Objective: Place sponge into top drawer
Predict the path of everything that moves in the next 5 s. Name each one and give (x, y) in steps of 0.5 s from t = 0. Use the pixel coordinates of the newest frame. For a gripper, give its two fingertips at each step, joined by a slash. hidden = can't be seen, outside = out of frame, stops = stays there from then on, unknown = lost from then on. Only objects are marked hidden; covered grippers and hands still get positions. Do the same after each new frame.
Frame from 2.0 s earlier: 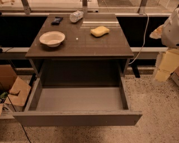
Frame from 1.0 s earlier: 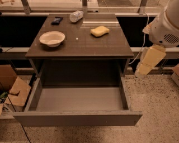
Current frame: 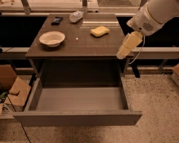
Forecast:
robot gripper: (119, 57)/(127, 23) (118, 50)/(124, 22) (117, 48)/(122, 22) (112, 48)/(122, 25) (104, 46)/(119, 27) (102, 44)/(117, 27) (100, 43)/(116, 26) (98, 41)/(114, 25) (96, 40)/(112, 25) (95, 39)/(109, 25) (94, 37)/(109, 25)

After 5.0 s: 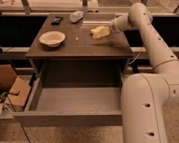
yellow sponge: (100, 31) (100, 31) (100, 31) (99, 31) (98, 31) (97, 31) (95, 29) (95, 30) (94, 33) (89, 39) (79, 55)
robot gripper: (94, 37)/(109, 25) (93, 36)/(107, 25) (92, 36)/(106, 26) (92, 35)/(104, 27) (94, 35)/(99, 29) (94, 34)/(98, 29) (95, 32)/(97, 26) (96, 33)/(97, 27) (95, 37)/(96, 30) (90, 43)/(92, 35) (80, 60)/(82, 52)

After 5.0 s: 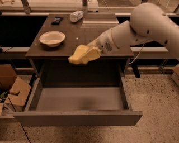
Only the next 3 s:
yellow sponge: (79, 55) (79, 74) (82, 83) (85, 88) (89, 93) (90, 93) (91, 94)
robot gripper: (80, 60)/(82, 52) (80, 78)/(82, 70) (82, 87)/(84, 80) (85, 92)/(87, 85) (89, 96)/(90, 90) (90, 97)/(91, 90) (91, 97)/(92, 91)

